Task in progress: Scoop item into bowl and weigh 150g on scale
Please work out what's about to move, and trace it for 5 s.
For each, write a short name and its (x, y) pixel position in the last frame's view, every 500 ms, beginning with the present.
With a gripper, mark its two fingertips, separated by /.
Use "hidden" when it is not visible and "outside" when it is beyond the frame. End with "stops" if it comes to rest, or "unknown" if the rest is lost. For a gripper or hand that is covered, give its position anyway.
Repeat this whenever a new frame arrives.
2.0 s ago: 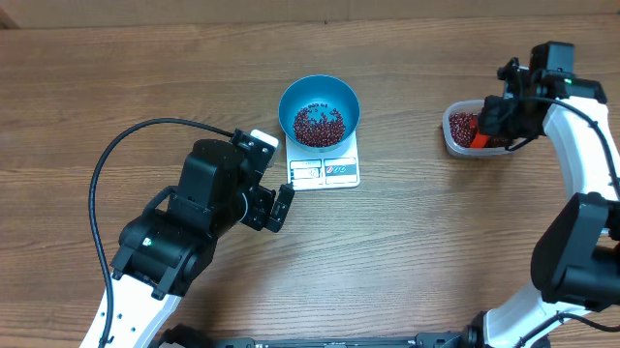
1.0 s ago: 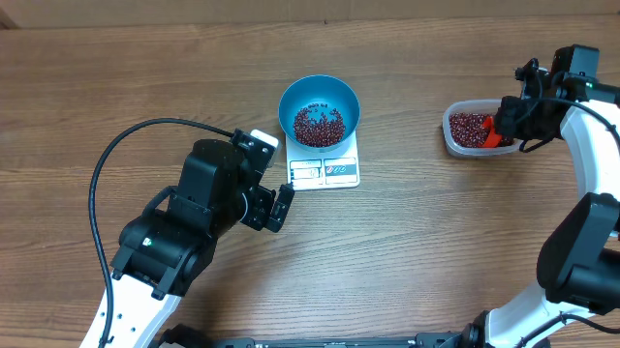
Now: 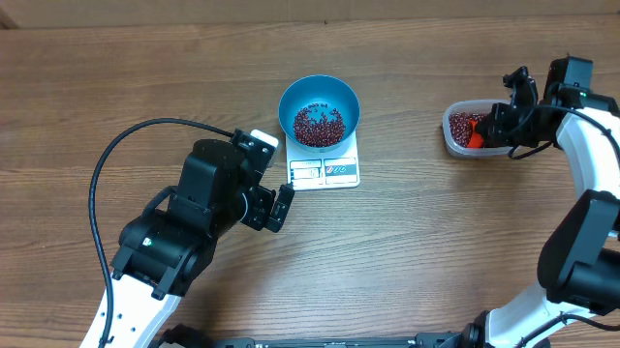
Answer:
orange measuring scoop: (478, 133) (480, 133) (477, 133) (483, 133) (487, 129) (488, 122) (465, 118) (428, 114) (390, 113) (356, 113) (338, 113)
robot's right gripper: (479, 129)/(479, 129) (487, 132)/(487, 132) (482, 132)/(482, 132) (489, 132)/(489, 132) (502, 128)/(502, 128) (508, 123)/(508, 123) (494, 122)/(494, 122) (448, 113)/(448, 113) (405, 109)/(405, 109) (373, 106)/(373, 106) (346, 108)/(346, 108)

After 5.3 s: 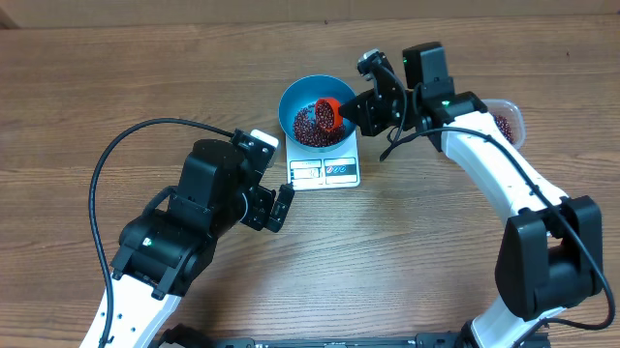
orange measuring scoop: (333, 113) (331, 113) (330, 102) (320, 106) hidden hidden (452, 89) hidden hidden hidden (490, 127)
robot's right gripper: (344, 110)/(344, 110) (342, 118)/(342, 118) (337, 108)/(337, 107) (332, 111)/(332, 111) (336, 112)/(336, 112) (405, 98)/(405, 98) (474, 98)/(474, 98) (481, 109)/(481, 109) (503, 106)/(503, 106) (491, 117)/(491, 117) (493, 111)/(493, 111)

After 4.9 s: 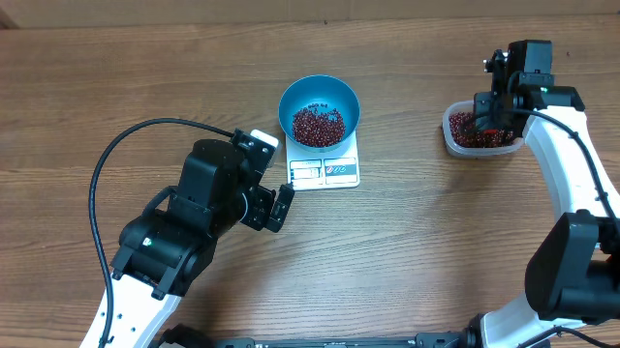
orange measuring scoop: (491, 127) (487, 128) (484, 130) (477, 131) (473, 131) (476, 129) (472, 128) (470, 128) (475, 129) (481, 131) (486, 131)
robot's right gripper: (491, 112)/(491, 112) (495, 114)/(495, 114) (483, 118)/(483, 118) (470, 120)/(470, 120) (468, 123)/(468, 123) (481, 127)/(481, 127) (476, 126)/(476, 126) (478, 126)/(478, 126) (487, 132)/(487, 132) (488, 133)/(488, 133) (504, 136)/(504, 136)

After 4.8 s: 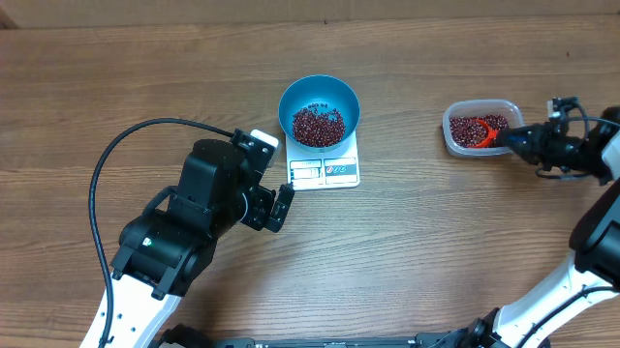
orange measuring scoop: (486, 133) (485, 128) (484, 119) (471, 116) (458, 112) (438, 110) (407, 112) (377, 114) (352, 109) (336, 104) (334, 101)
robot's right gripper: (500, 136)/(500, 136) (505, 129)/(505, 129) (506, 122)/(506, 122) (508, 117)/(508, 117) (500, 116)/(499, 116) (461, 114)/(461, 114) (428, 113)/(428, 113) (397, 114)/(397, 114) (377, 106)/(377, 106) (351, 100)/(351, 100) (352, 97)/(352, 97)

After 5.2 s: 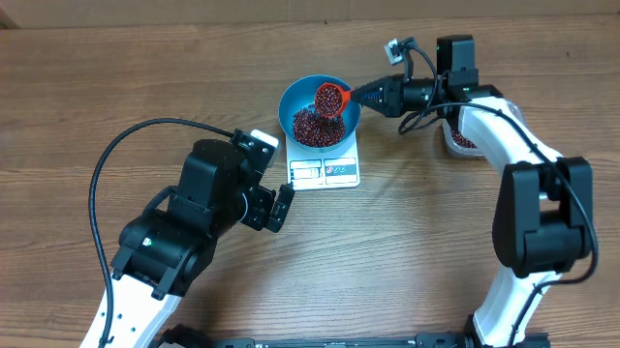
robot's right gripper: (355, 95)/(355, 95) (361, 87)/(361, 87) (357, 96)/(357, 96) (357, 93)/(357, 93) (349, 95)/(349, 95) (345, 96)/(345, 96) (339, 101)/(339, 101) (334, 103)/(334, 103) (368, 90)/(368, 90) (432, 107)/(433, 107) (482, 117)/(482, 117)

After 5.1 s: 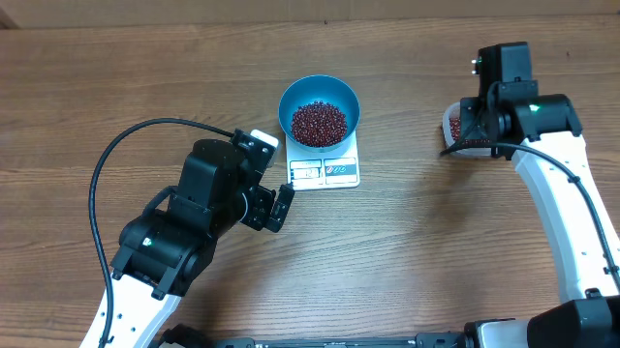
orange measuring scoop: hidden hidden (487, 135) (505, 137) hidden hidden hidden hidden hidden (474, 134) (477, 133)
robot's right gripper: (487, 117)/(487, 117) (494, 120)/(494, 120) (487, 122)/(487, 122) (505, 124)/(505, 124) (497, 129)/(497, 129) (483, 134)/(483, 134) (469, 140)/(469, 140) (457, 146)/(457, 146) (464, 144)/(464, 144) (478, 141)/(478, 141) (490, 139)/(490, 139)

